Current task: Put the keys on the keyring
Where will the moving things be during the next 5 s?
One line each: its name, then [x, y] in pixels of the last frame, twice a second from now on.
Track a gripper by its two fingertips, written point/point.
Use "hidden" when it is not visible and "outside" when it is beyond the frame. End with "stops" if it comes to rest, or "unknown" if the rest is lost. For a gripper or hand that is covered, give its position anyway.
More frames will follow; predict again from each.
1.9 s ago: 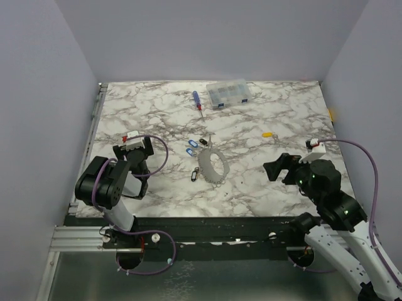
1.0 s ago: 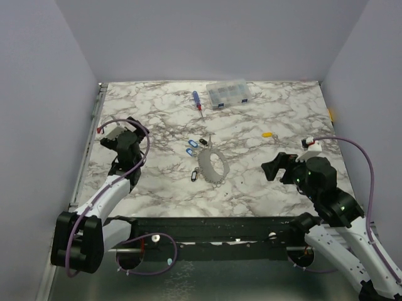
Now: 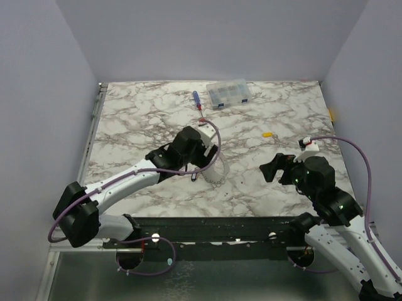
metal keyring plate with tagged keys: [212, 165] [212, 165] [212, 165] [212, 165] [212, 165] [212, 164] [211, 164] [211, 164] [215, 165] [223, 167] [240, 184]
robot's left gripper: [194, 144]/[210, 156] [223, 172]/[226, 182] [228, 177]/[229, 181] [226, 181]/[227, 185] [224, 178]/[225, 183] [222, 177]/[223, 182] [221, 179]/[222, 184] [223, 180]/[223, 181] [224, 179]/[224, 179] [226, 178]/[226, 178] [234, 181]/[234, 181]
robot's right gripper: [261, 165]/[282, 166] [260, 166]/[281, 166] [260, 166]/[280, 166] [259, 167]/[280, 167] [260, 168]/[280, 168] [259, 168]/[279, 168] [258, 168]/[279, 168] [259, 168]/[279, 168] [259, 168]/[279, 167] [256, 169]/[275, 165] [245, 187]/[252, 169]

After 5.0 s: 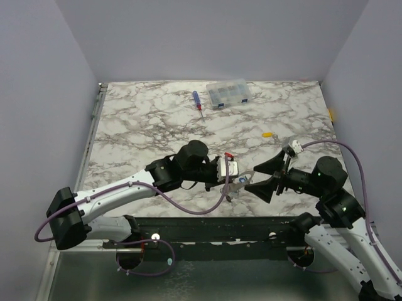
metal keyring plate with tagged keys: [239, 184] [244, 192] [241, 191] [238, 192] [236, 194] [239, 190] [239, 191] [240, 192] [241, 193] [246, 193] [250, 193]
robot's left gripper: [233, 181]/[233, 181] [239, 186]/[239, 186] [238, 188]/[238, 188] [238, 186]/[238, 186] [238, 185]/[238, 185] [237, 182]/[237, 182] [236, 180]/[236, 180] [236, 180]/[236, 180] [236, 178]/[236, 178] [229, 156]/[230, 174] [232, 154]/[234, 167]
robot's right gripper: [245, 186]/[253, 168] [251, 201]/[252, 172] [245, 196]/[244, 170] [240, 192]/[237, 175] [237, 191]/[235, 179] [234, 188]/[232, 182] [234, 189]/[232, 183] [234, 187]/[232, 181] [233, 184]/[233, 183] [237, 180]/[237, 180] [241, 182]/[241, 181]

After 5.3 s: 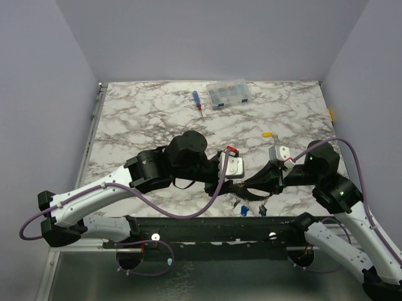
robot's left gripper: [239, 173]/[239, 189] [242, 173]/[243, 187] [241, 173]/[243, 192] [242, 179]/[242, 185] [241, 180]/[241, 180] [243, 177]/[244, 184] [244, 179]/[244, 181] [243, 182]/[243, 182] [240, 180]/[240, 180] [238, 171]/[241, 185] [243, 163]/[246, 177]

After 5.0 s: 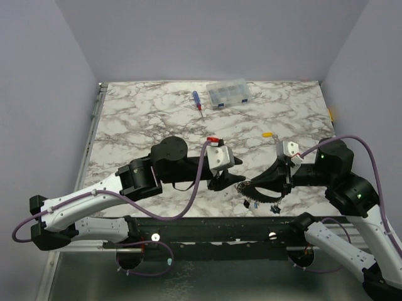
robot's left gripper: [243, 163]/[246, 177] [246, 171]/[247, 182] [249, 174]/[250, 184] [250, 179]/[250, 179] [250, 173]/[252, 187] [252, 175]/[253, 183] [252, 179]/[252, 180] [252, 179]/[252, 179] [249, 181]/[249, 181] [246, 181]/[246, 181] [239, 176]/[239, 176]

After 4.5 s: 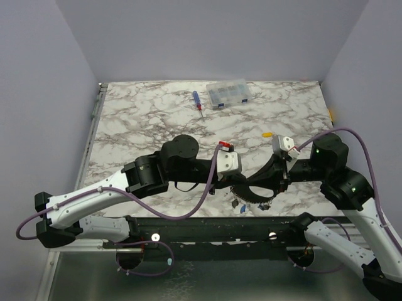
robot's left gripper: [246, 181]/[246, 181] [239, 176]/[239, 176] [240, 164]/[242, 183] [236, 160]/[239, 177] [238, 163]/[239, 179] [241, 169]/[241, 174] [241, 170]/[241, 172] [238, 169]/[239, 171] [235, 165]/[235, 166] [234, 159]/[237, 175] [242, 167]/[244, 177]
robot's right gripper: [246, 180]/[246, 179] [244, 178]/[244, 178] [244, 177]/[244, 177] stops

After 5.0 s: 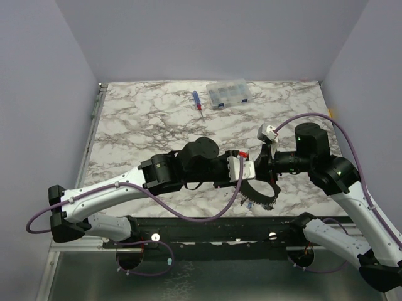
metal keyring plate with tagged keys: [258, 190] [258, 190] [254, 190] [255, 191] [257, 192] [256, 191] [255, 188] [254, 188] [252, 187] [249, 185] [246, 176]
robot's left gripper: [242, 167]/[243, 178] [244, 171]/[244, 172] [243, 173]/[243, 173] [235, 172]/[235, 172] [228, 164]/[235, 189] [238, 170]/[244, 199] [243, 169]/[247, 195] [246, 171]/[249, 189] [247, 175]/[249, 184] [245, 181]/[245, 182] [234, 176]/[234, 177]
robot's right gripper: [243, 174]/[243, 174] [244, 174]/[244, 174] [244, 175]/[244, 175] [245, 179]/[245, 178] [249, 186]/[249, 186] [248, 187]/[248, 187] [248, 181]/[248, 181] [248, 182]/[248, 182] [248, 182]/[248, 182] [245, 181]/[245, 181] [248, 180]/[249, 165]

